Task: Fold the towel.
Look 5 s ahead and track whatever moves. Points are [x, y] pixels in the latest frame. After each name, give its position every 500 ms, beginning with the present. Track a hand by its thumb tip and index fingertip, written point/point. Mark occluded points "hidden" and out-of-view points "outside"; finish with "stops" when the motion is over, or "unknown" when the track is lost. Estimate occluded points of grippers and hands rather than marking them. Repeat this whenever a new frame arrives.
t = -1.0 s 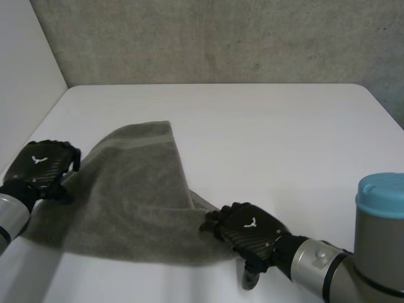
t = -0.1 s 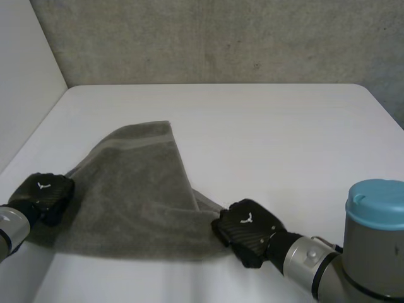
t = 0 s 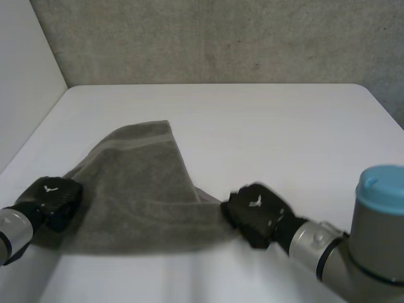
grey towel: [134, 198] [155, 184] [181, 182] [178, 182] [179, 176] [218, 166] [213, 126] [197, 121] [215, 175] [221, 203] [221, 203]
left black robot hand: [69, 214]/[78, 203] [112, 193]/[129, 177] [124, 231]/[148, 199] [141, 236]/[154, 219] [144, 223]/[153, 212] [129, 177]/[136, 167] [112, 99]/[118, 88] [108, 83]/[118, 69] [131, 145]/[143, 115] [153, 202]/[165, 150] [132, 226]/[144, 180]
right black robot hand: [240, 230]/[232, 224] [282, 144]/[273, 134] [294, 155]/[286, 145] [293, 163]/[286, 152] [294, 159]/[285, 148] [318, 89]/[305, 77] outside [303, 29]/[293, 20] [300, 80]/[287, 58] [291, 139]/[273, 99] [284, 207]/[256, 166]

